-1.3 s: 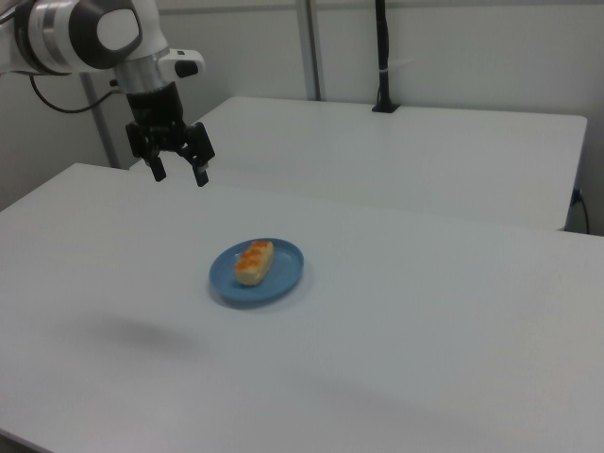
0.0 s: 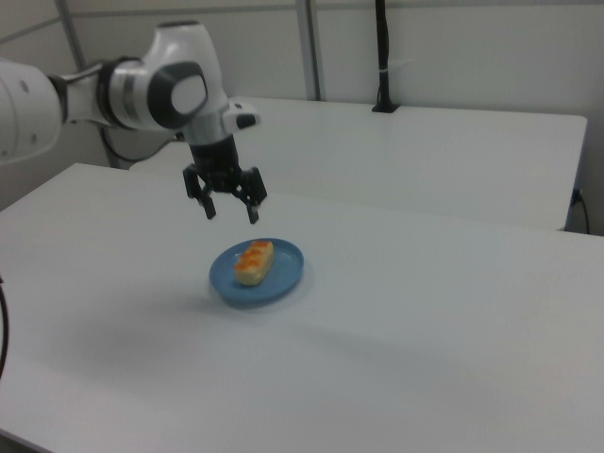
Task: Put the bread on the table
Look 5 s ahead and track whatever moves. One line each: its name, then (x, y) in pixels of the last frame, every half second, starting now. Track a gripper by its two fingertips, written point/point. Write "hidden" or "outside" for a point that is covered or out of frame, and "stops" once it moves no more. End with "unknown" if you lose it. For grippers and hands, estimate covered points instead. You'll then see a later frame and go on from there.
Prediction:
golden bread roll: (254, 262) (254, 263) (254, 263) (255, 263) (252, 250) (238, 262) (211, 298) (192, 326) stops
gripper: (253, 222)/(214, 219) (276, 263)/(239, 259) (274, 257)/(237, 253) (268, 270)/(243, 267) (263, 264)/(249, 262) (240, 257)/(226, 256) (192, 310)/(176, 308) (205, 332)/(182, 331) (217, 309)/(179, 308) (198, 225)/(161, 223) (185, 189)/(147, 185)

